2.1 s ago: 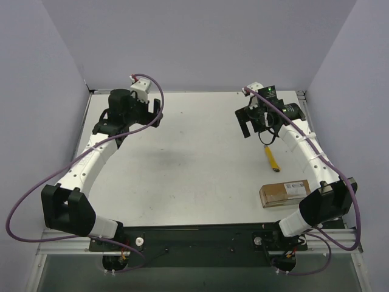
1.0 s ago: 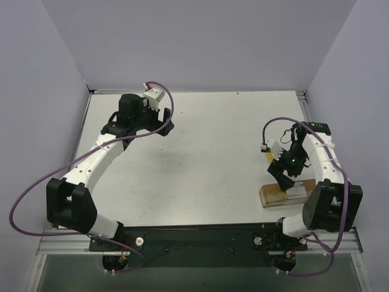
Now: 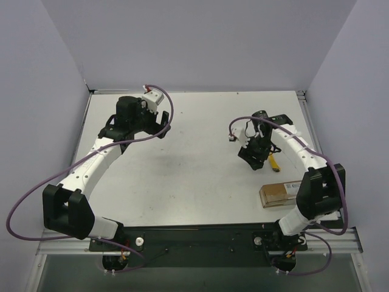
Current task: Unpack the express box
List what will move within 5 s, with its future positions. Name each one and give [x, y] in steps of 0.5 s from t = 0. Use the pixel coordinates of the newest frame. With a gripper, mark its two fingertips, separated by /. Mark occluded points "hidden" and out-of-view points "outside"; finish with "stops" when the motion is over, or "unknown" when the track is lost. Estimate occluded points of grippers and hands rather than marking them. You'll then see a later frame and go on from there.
brown cardboard box with white label: [291, 193] [291, 193] [284, 193] [267, 195] [259, 197] [257, 198] [240, 176] [226, 165] [226, 165] [225, 166] [222, 169]
robot's left gripper: [153, 118]/[170, 127] [156, 119]/[172, 129] [159, 121]/[175, 130] [158, 121]/[174, 131] [155, 129]/[171, 139] [156, 132]/[171, 142] [153, 131]/[168, 142] [156, 130]/[170, 141] [189, 163]/[189, 163] [194, 158]/[194, 158] [180, 154]/[180, 154]
robot's right gripper: [254, 169]/[257, 162] [301, 172]/[320, 173] [297, 182]/[314, 187] [245, 171]/[257, 165] [256, 160]/[269, 156] [256, 186]/[265, 182] [238, 165]/[242, 164] [225, 148]/[232, 145] [250, 154]/[250, 154] [240, 168]/[240, 168] [229, 160]/[229, 160]

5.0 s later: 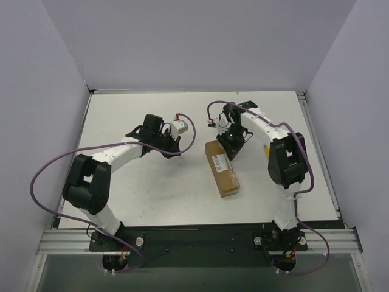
brown cardboard box with white label: [222, 169] [214, 170] stops
yellow utility knife: [272, 158] hidden [272, 158] [272, 158] [272, 158] [271, 158] [269, 160] [236, 143] [221, 144] stops
robot's left gripper: [181, 154]/[181, 154] [174, 156]/[174, 156] [166, 143]/[175, 153] [166, 143]/[176, 153] [166, 144]/[176, 153] [166, 145]/[176, 154] [170, 142]/[179, 152] [188, 122]/[193, 139] [203, 128]/[201, 145] [214, 136]/[210, 147] [216, 138]/[214, 142]
robot's right gripper: [229, 160]/[229, 160] [221, 161]/[221, 161] [267, 120]/[273, 117] [266, 159]/[278, 153] [269, 164]/[277, 159] [269, 169]/[275, 166] [268, 170]/[271, 168] [239, 153]/[241, 150] [224, 155]/[225, 152] stops

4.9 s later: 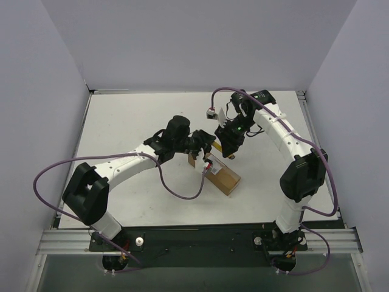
yellow utility knife: [221, 145] [219, 133] [206, 102] [209, 98] [211, 98] [211, 98] [213, 96] [233, 114] [234, 130] [221, 134] [215, 135]
robot's left gripper: [216, 138]/[213, 143] [211, 129]/[211, 131] [204, 111]/[204, 113] [207, 110]/[207, 112] [209, 113]/[209, 115] [210, 114]/[209, 116] [210, 106]/[210, 117] [188, 124]/[192, 128] [201, 148]/[201, 148] [203, 153]/[203, 153] [204, 153]/[204, 153]
robot's right gripper: [223, 156]/[224, 153] [232, 128]/[241, 120] [231, 98]/[237, 90] [211, 110]/[214, 101] [204, 109]/[206, 104] [203, 107]/[204, 104] [205, 102]/[206, 101] [230, 113]/[232, 112] [230, 135]/[232, 134] [214, 133]/[216, 132] [207, 137]/[209, 135]

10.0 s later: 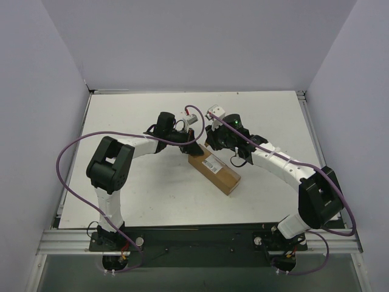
yellow utility knife: [213, 139] [214, 139] [214, 140] [215, 141] [217, 144] [221, 149] [223, 153] [220, 152] [216, 148] [219, 150] [223, 153]
robot's left gripper: [204, 153]/[204, 153] [204, 153]/[204, 153] [204, 153]/[204, 153] [204, 153]/[204, 153] [204, 153]/[204, 153] [204, 153]/[204, 153] [205, 153]/[205, 153] [200, 155]/[200, 155] [202, 153]/[202, 153] [206, 162]/[206, 162] [207, 159]/[207, 159]
robot's right gripper: [207, 141]/[208, 140] [207, 142]/[209, 141] [208, 143]/[209, 141] [209, 145]/[210, 144] [211, 149]/[213, 147] [216, 153]/[218, 151] [219, 157]/[220, 156] [215, 154]/[217, 152] [211, 152]/[212, 151] [214, 154]/[215, 153] [218, 156]/[220, 155]

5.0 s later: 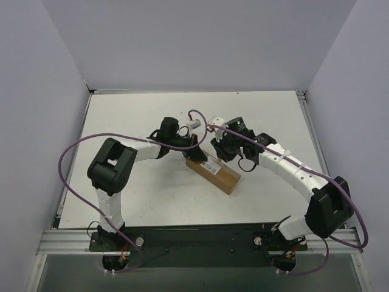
brown cardboard box with white label: [213, 172] [213, 172] [213, 172] [213, 172] [210, 170] [210, 170] [210, 170] [210, 170] [207, 172] [204, 174] [204, 174]
yellow utility knife: [222, 153] [227, 156] [229, 159] [231, 161] [233, 165] [235, 167] [238, 150] [240, 159] [231, 163] [217, 161] [218, 175]
robot's left gripper: [207, 159]/[207, 159] [208, 159]/[208, 159] [208, 158]/[208, 158] [208, 157]/[208, 157] [204, 155]/[204, 155] [199, 153]/[199, 153] [199, 151]/[200, 151] [179, 148]/[179, 148] [197, 144]/[197, 144] [178, 121]/[178, 121] [163, 138]/[163, 138]
robot's right gripper: [218, 156]/[219, 154] [222, 159]/[223, 158] [224, 163]/[225, 162] [226, 166]/[227, 165] [229, 170]/[230, 168] [231, 172]/[232, 171] [233, 161]/[234, 160] [238, 164]/[240, 163] [219, 183]/[220, 181] [210, 165]/[211, 164] [214, 175]/[215, 173]

